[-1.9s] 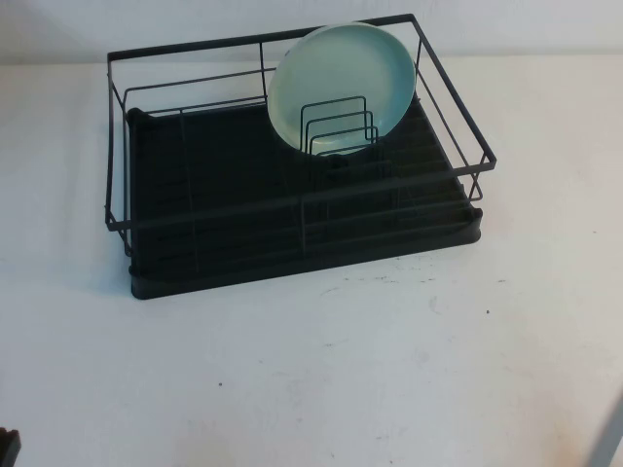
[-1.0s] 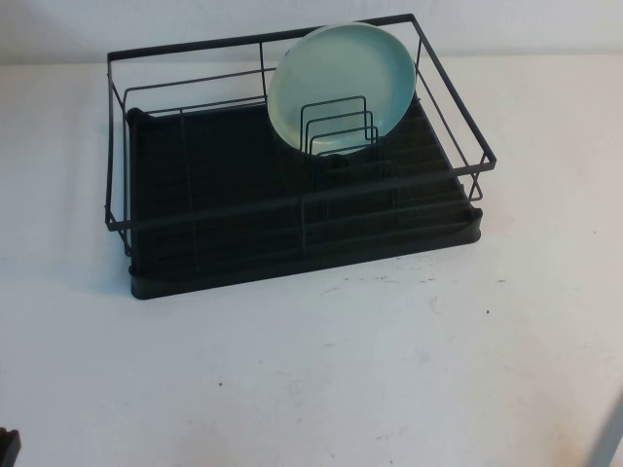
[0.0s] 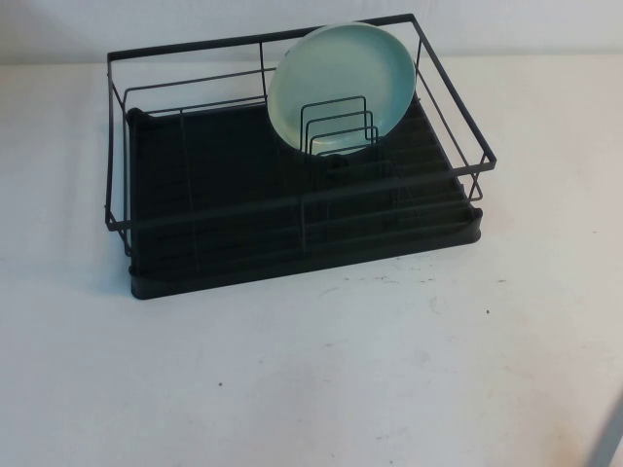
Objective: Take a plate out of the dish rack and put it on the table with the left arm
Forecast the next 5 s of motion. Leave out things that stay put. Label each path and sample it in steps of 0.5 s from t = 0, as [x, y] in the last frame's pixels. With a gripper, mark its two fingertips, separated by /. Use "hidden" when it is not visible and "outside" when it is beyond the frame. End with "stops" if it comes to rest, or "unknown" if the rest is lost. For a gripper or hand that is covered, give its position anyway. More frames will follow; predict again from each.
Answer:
light teal plate: [342, 89] [342, 89] [342, 89] [342, 89] [342, 89] [342, 89] [342, 89] [344, 63] [348, 20] [350, 87] [339, 228]
left gripper: outside outside [116, 166]/[92, 203] [214, 26]/[187, 49] [302, 7]/[285, 32] [340, 28]/[328, 54] [342, 46]/[336, 73] outside outside [309, 78]/[306, 88] [279, 162]/[276, 173]

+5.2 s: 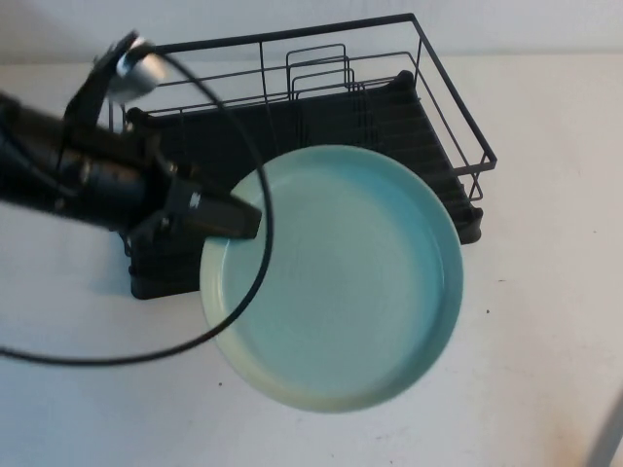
light teal plate: [332, 278] [292, 334] [304, 373] [310, 377] stops
left gripper: [259, 218]/[256, 230] [220, 325]/[219, 334] [237, 356]/[237, 365] [244, 330]/[237, 341] [154, 257]/[142, 278] [92, 279]/[70, 384] [107, 371]/[118, 383] [98, 399]/[109, 410] outside outside [3, 416]/[16, 418]

